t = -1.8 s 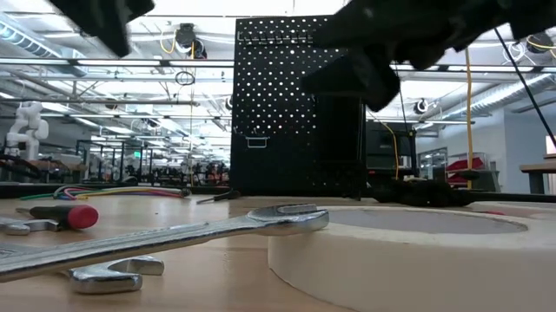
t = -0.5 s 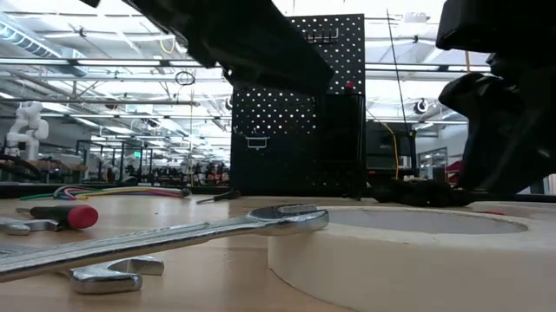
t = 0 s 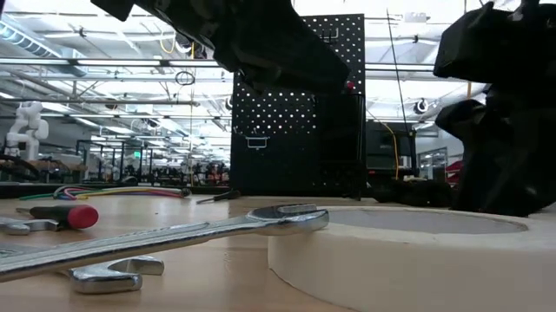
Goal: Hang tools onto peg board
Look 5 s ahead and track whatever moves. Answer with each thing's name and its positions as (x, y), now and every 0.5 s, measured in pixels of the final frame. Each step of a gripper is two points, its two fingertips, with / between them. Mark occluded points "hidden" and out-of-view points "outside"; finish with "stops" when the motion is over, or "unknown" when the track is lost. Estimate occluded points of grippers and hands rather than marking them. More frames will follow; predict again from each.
black screwdriver with red cap: hidden hidden (334, 202) (327, 199) (321, 195) (317, 192) (314, 193) (313, 192) (318, 125) (323, 58) (306, 2)
robot's left gripper: (341, 87)/(344, 74) (345, 95)/(348, 82) (350, 172)/(351, 164) (331, 195)/(331, 191) (307, 216)/(305, 215) (301, 220)/(298, 220) (310, 214)/(309, 213) (313, 211)/(313, 210) (317, 169)/(316, 168) (332, 77)/(333, 76) outside
robot's right gripper: (481, 239)/(458, 227) (459, 247)/(454, 243) (414, 223)/(412, 220) (396, 217)/(395, 214) (378, 209)/(378, 207) (370, 203)/(369, 202) (366, 207)/(366, 205) (366, 209)/(365, 206) (393, 141)/(384, 138) (427, 33)/(412, 56) outside/(394, 11)

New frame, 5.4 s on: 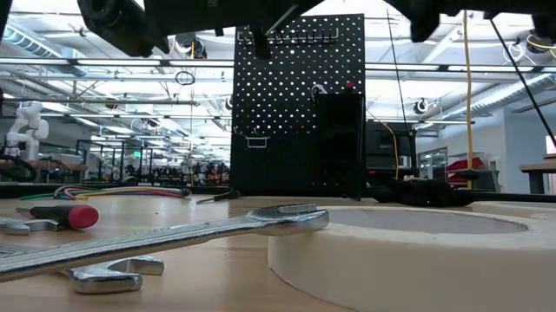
black screwdriver with red cap: (306, 1) (309, 2) (330, 6) (337, 17) (341, 38) (340, 47) (339, 55) (338, 61) (338, 43) (336, 38) (333, 50)
robot's left gripper: outside outside outside (360, 16)/(363, 10) (358, 47)/(365, 28) (370, 45)/(376, 27) (356, 61)/(361, 44) (357, 56)/(358, 54) (354, 45)/(355, 43) (342, 6)/(344, 5) (339, 33)/(341, 33)
robot's right gripper: outside outside outside outside outside/(339, 4) (327, 12)/(326, 18) (327, 21)/(326, 26) (328, 22)/(325, 30) (376, 26)/(370, 51) (403, 70)/(401, 85) (399, 64)/(399, 80)

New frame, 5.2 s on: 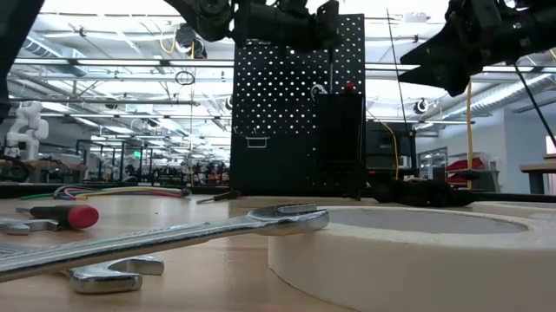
black screwdriver with red cap: (332, 55) (336, 103) (339, 126) stops
black screwdriver with red cap: hidden hidden hidden hidden hidden hidden hidden hidden (340, 211) (357, 188) (342, 169)
robot's left gripper: (341, 39)/(342, 38) (338, 65)/(342, 64) (336, 61)/(345, 57) (303, 5)/outside (258, 45)/(248, 29) (263, 49)/(251, 32) (269, 37)/(257, 18) (276, 41)/(264, 25) (306, 110)/(304, 102) (349, 105)/(351, 94) (349, 110)/(352, 102)
robot's right gripper: (399, 62)/(399, 79) (399, 56)/(398, 75) (401, 43)/(397, 68) (428, 22)/(406, 58) (451, 76)/(408, 107) (473, 159)/(414, 171) (467, 215)/(420, 214) (466, 234)/(441, 230) (412, 231)/(407, 228) (410, 179)/(406, 177) (393, 164)/(390, 163)

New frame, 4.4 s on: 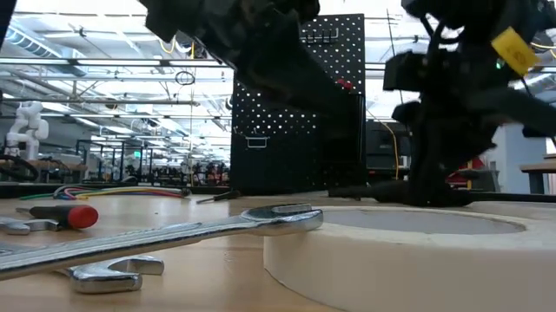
black screwdriver with red cap: (361, 192) (345, 172) (330, 153) (318, 138) (318, 138) (317, 138) (311, 127) (319, 40) (325, 25) (327, 23) (334, 38)
robot's left gripper: (341, 111)/(341, 101) (350, 108)/(353, 99) (337, 131)/(339, 124) (331, 152)/(333, 149) (323, 160)/(326, 157) (324, 159)/(325, 158) (314, 142)/(314, 141) (346, 24)/(347, 22) (354, 23)/(354, 21) (354, 11)/(354, 9) (357, 17)/(356, 2)
robot's right gripper: (416, 190)/(413, 188) (398, 167)/(395, 166) (380, 158)/(377, 158) (364, 149)/(362, 149) (361, 148)/(359, 148) (362, 149)/(359, 148) (421, 97)/(407, 102) outside/(413, 4) outside outside outside

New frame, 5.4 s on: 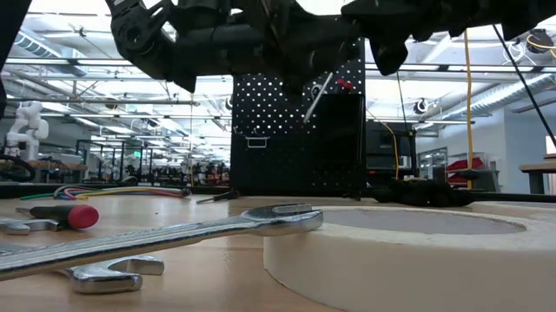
black screwdriver with red cap: (341, 55) (343, 61) (345, 68) (347, 75) (340, 63) (332, 51) (325, 45) (333, 66) (333, 83) (333, 130) (332, 128)
robot's left gripper: (359, 50)/(358, 32) (363, 70)/(363, 54) (363, 65)/(363, 62) (360, 73)/(360, 71) (340, 22)/(341, 21) (329, 24)/(330, 23) (331, 38)/(332, 37) (339, 48)/(340, 48) (337, 70)/(338, 70) (329, 81)/(338, 79) (320, 47)/(328, 43)
robot's right gripper: (339, 16)/(338, 21) (343, 32)/(341, 38) (342, 28)/(340, 33) outside/(353, 23) (411, 32)/(403, 50) (409, 38)/(402, 54) (406, 33)/(400, 50) stops

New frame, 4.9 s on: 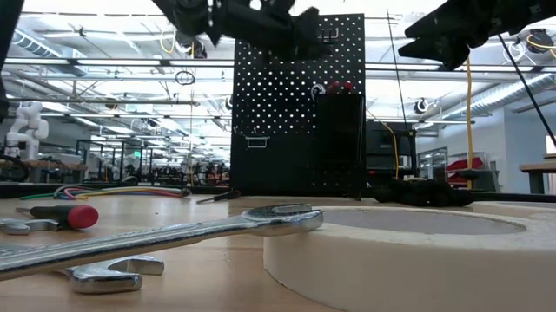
black screwdriver with red cap: (61, 215) (61, 215) (61, 215) (61, 215) (61, 215) (61, 215) (61, 215) (68, 214) (149, 191) (280, 51) (328, 7)
robot's left gripper: (322, 52)/(330, 49) (294, 35)/(296, 28) (230, 78)/(229, 69) (162, 97)/(152, 88) (151, 94)/(139, 80) (82, 158)/(47, 159) (72, 186)/(31, 192) (67, 216)/(28, 219) (101, 211)/(98, 211) (304, 39)/(304, 39) outside
robot's right gripper: (404, 35)/(399, 53) (399, 29)/(395, 48) (361, 15)/(352, 40) (305, 46)/(302, 67) (292, 26)/(290, 54) (300, 8)/(294, 48) (308, 20)/(300, 57) (332, 55)/(319, 84) (391, 85)/(372, 99) outside/(405, 1) outside

